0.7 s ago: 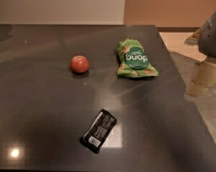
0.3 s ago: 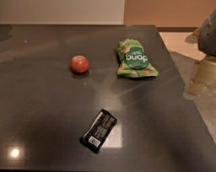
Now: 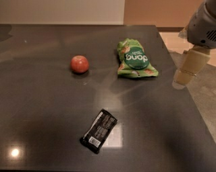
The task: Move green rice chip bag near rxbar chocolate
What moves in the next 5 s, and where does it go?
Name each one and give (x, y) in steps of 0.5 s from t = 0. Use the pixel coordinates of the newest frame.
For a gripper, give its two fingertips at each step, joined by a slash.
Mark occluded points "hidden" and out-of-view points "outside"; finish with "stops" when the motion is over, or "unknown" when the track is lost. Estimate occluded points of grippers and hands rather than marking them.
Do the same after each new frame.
robot gripper with tan fingers: (178, 86)/(180, 35) (161, 66)/(176, 29) (148, 57)/(172, 29) (140, 54)/(170, 33) (136, 55)/(170, 39) (131, 58)/(164, 44) (127, 59)/(158, 46) (125, 60)/(152, 49) (127, 61)/(146, 53) (130, 60)/(145, 53) (132, 58)/(144, 51)

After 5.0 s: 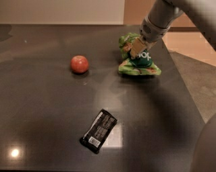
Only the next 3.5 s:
green rice chip bag: (137, 56) (134, 58) (131, 64) (128, 73) (126, 79) (126, 83) (125, 87) (124, 89)
robot gripper with tan fingers: (132, 58)/(144, 51) (130, 60)/(141, 53) (128, 66)/(136, 58) (127, 75)/(133, 66) (128, 81)/(131, 70) (130, 85)/(129, 72) (131, 89)/(127, 72) (131, 91)/(126, 73)

